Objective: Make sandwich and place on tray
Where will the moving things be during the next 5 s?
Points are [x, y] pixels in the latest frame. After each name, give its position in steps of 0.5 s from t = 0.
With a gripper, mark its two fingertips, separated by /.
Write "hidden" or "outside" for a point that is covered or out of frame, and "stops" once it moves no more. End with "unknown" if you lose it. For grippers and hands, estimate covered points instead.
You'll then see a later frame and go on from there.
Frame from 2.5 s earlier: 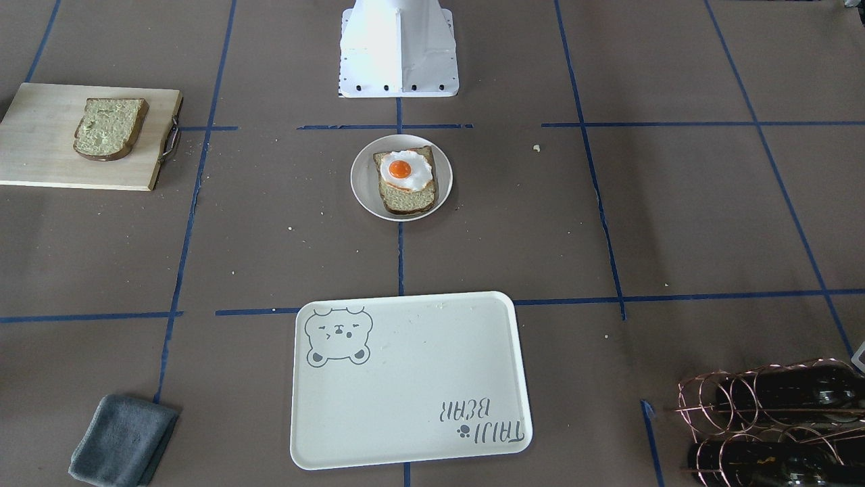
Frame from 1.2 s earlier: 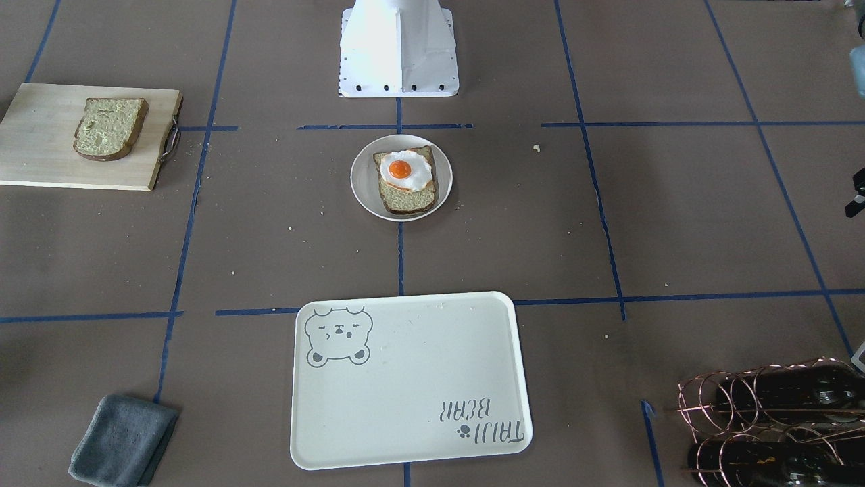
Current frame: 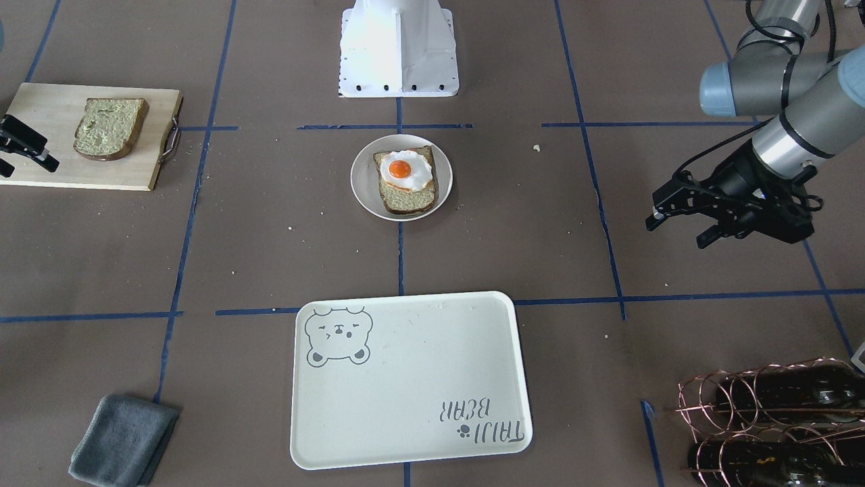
plain bread slice: [110, 127] [110, 127] [110, 127] [109, 127] [109, 126] [108, 126] [113, 127] [129, 135] [163, 156] [206, 175] [295, 180]
robot's left gripper: [669, 238]/[624, 222] [606, 223]/[562, 211] [596, 221]/[552, 210] stops
robot's right gripper: [63, 163]/[23, 167] [82, 133]/[42, 137] [93, 116]/[54, 121] [93, 122]/[60, 125] [96, 122]/[67, 125] [89, 125]/[82, 126] [93, 125]/[88, 125] [90, 126]/[87, 127] [116, 144]/[114, 145] [225, 185]/[222, 186] [364, 185]/[361, 186]

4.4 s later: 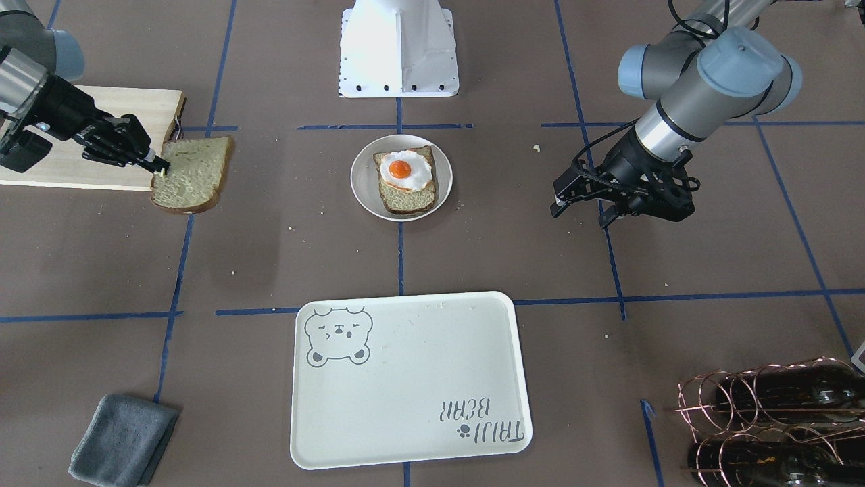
plain bread slice: [192, 174] [281, 179] [370, 184] [412, 185] [408, 183] [405, 181] [404, 180] [404, 180] [404, 180] [401, 180] [396, 181]
robot's left gripper: [599, 226]/[555, 216] [599, 226]/[555, 216] [599, 226]/[555, 216] [599, 226]/[555, 216] [598, 226]/[554, 216] [592, 226]/[548, 215] [545, 212]/[502, 201] [486, 190]/[454, 184] [454, 179]/[435, 176] [448, 180]/[437, 178] [440, 174]/[438, 174]
robot's right gripper: [200, 181]/[197, 182] [350, 185]/[346, 186] [392, 187]/[388, 188] [388, 180]/[385, 181] [382, 176]/[379, 177] [388, 172]/[375, 176] [379, 173]/[339, 180] [306, 208]/[257, 211] [258, 213]/[205, 219] [246, 213]/[193, 219] [241, 213]/[187, 219]

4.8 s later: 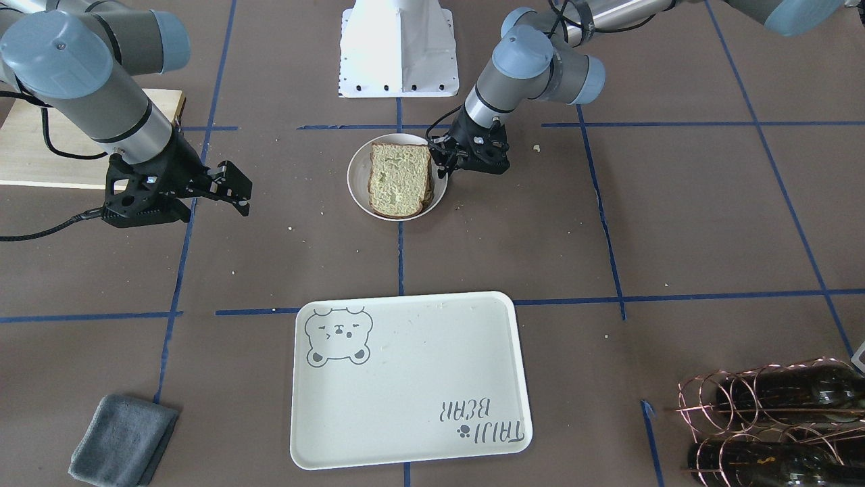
plain bread slice: [399, 180] [392, 182] [386, 189] [397, 259] [407, 330] [415, 380] [414, 383] stops
round white plate: [397, 177] [390, 179] [384, 186] [393, 256] [402, 326] [408, 376] stops
bread slice with fried egg: [401, 180] [394, 182] [388, 188] [396, 256] [404, 323] [409, 372] [409, 375] stops
robot's left gripper: [442, 177]/[440, 176] [433, 171]/[431, 170] [431, 189]/[429, 189] [428, 264]/[426, 265] [441, 321]/[439, 323] [447, 332]/[442, 338] [495, 296]/[461, 313] [574, 263]/[527, 263] [709, 264]/[647, 252] [782, 271]/[713, 255] [808, 276]/[743, 261]
robot's right gripper: [245, 213]/[191, 219] [210, 212]/[154, 219] [98, 221]/[37, 232] outside outside outside outside outside outside outside outside

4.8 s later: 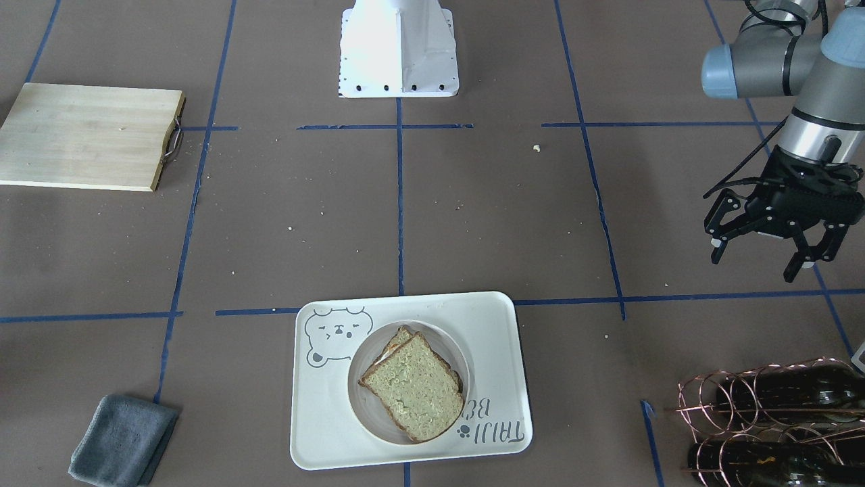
robot's left gripper: [791, 281]/[725, 265] outside/[809, 240] outside outside outside outside outside outside outside outside outside

